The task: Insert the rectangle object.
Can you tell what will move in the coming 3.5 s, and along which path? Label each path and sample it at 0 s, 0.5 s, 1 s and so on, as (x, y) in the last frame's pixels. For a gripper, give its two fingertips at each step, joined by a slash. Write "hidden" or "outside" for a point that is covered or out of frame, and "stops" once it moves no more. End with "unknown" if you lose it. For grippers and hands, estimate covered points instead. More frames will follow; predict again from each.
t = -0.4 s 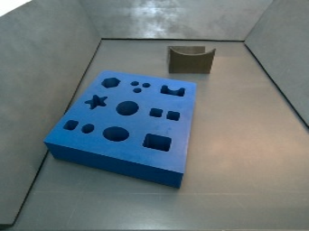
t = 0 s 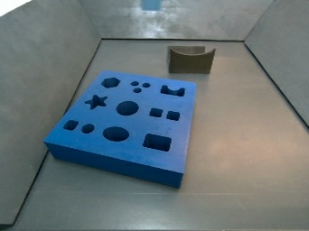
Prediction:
light blue rectangular block: (151, 3) (153, 12) (156, 21) (154, 41) (154, 68) (153, 89) (154, 106) (162, 119)
gripper: outside outside outside (172, 36)/(147, 28) (166, 73)/(151, 60) (157, 95)/(153, 79) (156, 115)/(159, 98) (162, 124)/(166, 107)

